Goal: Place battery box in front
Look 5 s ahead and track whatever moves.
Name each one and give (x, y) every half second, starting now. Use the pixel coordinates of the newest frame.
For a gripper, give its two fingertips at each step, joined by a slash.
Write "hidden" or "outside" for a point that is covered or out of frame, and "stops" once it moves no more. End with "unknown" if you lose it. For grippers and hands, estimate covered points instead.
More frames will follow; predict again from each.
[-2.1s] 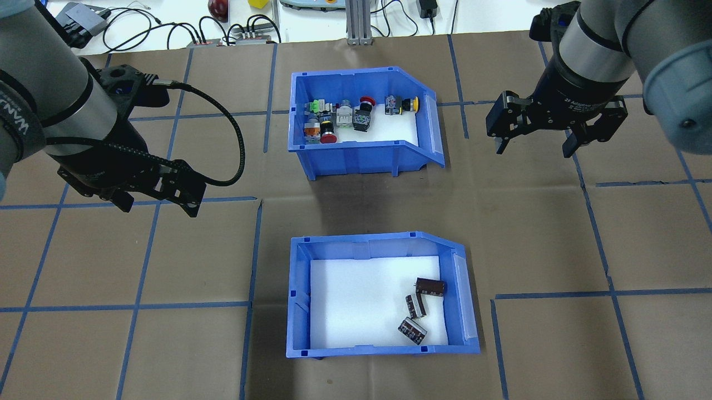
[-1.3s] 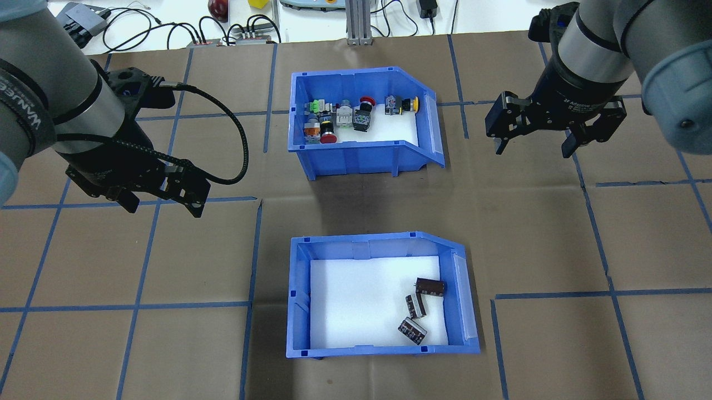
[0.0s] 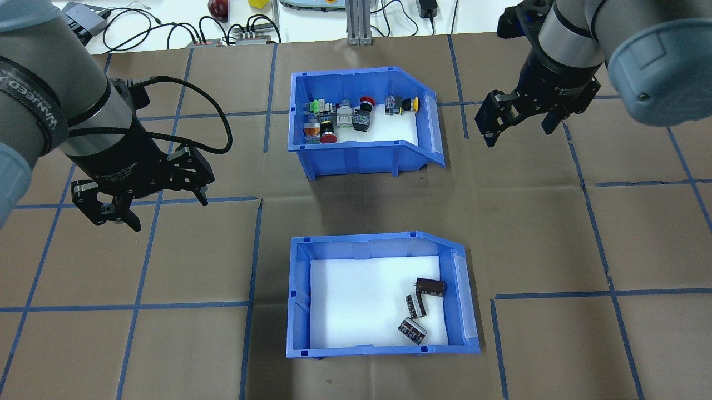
blue bin with coloured push buttons: (366, 122) (366, 122) (366, 122) (366, 122) (366, 122) (366, 122) (364, 120) (366, 111) (395, 97) (468, 87) (535, 102)
blue bin with black batteries: (382, 296) (382, 296) (382, 296) (382, 296) (382, 296) (382, 296) (382, 296) (382, 295) (378, 289) (347, 258) (303, 210)
robot's left gripper: (142, 225)/(202, 202) (180, 249)/(228, 205) (251, 300)/(273, 244) (312, 332)/(318, 276) (338, 362)/(340, 306) (348, 376)/(350, 320) (348, 383)/(350, 330) (360, 355)/(360, 348) (359, 344)/(359, 344) (328, 313)/(328, 313) (277, 258)/(277, 258)
robot's right gripper: (489, 142)/(543, 130) (467, 123)/(502, 95) (422, 109)/(437, 72) (364, 125)/(370, 86) (345, 150)/(342, 114) (351, 155)/(349, 132) (356, 149)/(355, 142) (350, 143)/(350, 140) (384, 122)/(384, 119) (461, 113)/(461, 111) (540, 132)/(540, 129)

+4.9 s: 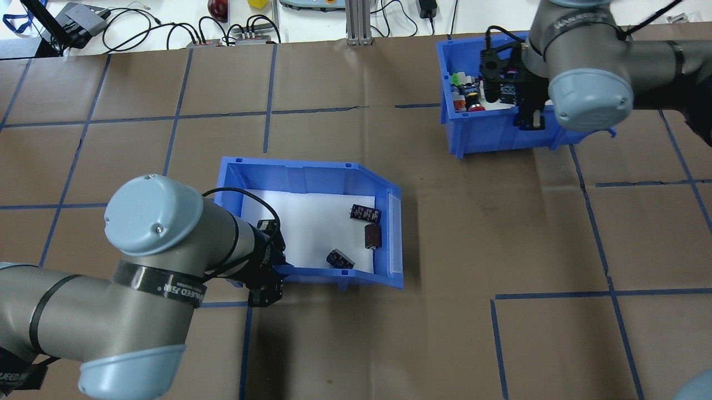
blue bin with coloured push buttons: (522, 96) (565, 124) (563, 159) (563, 169) (564, 176) (565, 184) (559, 203) (526, 222) (475, 230) (437, 232) (413, 235)
blue bin with black batteries: (308, 222) (295, 173) (316, 118) (363, 100) (378, 102) (377, 108) stops
robot's left gripper: (287, 272)/(287, 272) (272, 213)/(272, 213) (299, 151)/(299, 151) (352, 121)/(352, 120) (368, 135)/(368, 119) (362, 145)/(360, 109) (322, 142)/(328, 103) (248, 151)/(281, 112) (173, 168)/(231, 146) (142, 159)/(205, 164) (122, 188)/(192, 189)
robot's right gripper: (520, 125)/(519, 122) (577, 158)/(576, 155) (580, 196)/(579, 193) (579, 209)/(578, 206) (580, 214)/(579, 211) (584, 222)/(583, 219) (573, 244)/(572, 240) (532, 267)/(532, 262) (476, 281)/(476, 276) (428, 284)/(428, 280) (398, 287)/(398, 282)

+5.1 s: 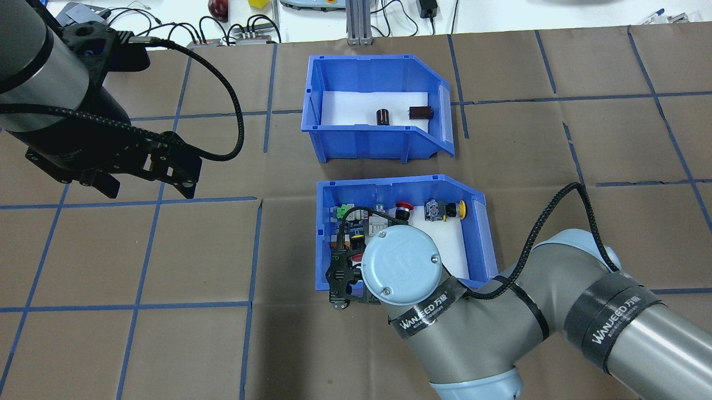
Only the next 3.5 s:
robot's left gripper: (119, 191)/(190, 192) (127, 186)/(195, 186) (140, 175)/(205, 175) (135, 177)/(197, 172) (115, 179)/(180, 178) stops
robot's right gripper: (395, 288)/(395, 283) (394, 315)/(395, 264) (395, 316)/(395, 264) (411, 310)/(412, 253) (451, 245)/(464, 192) (489, 179)/(534, 146) (493, 144)/(554, 136) (494, 131)/(555, 132)

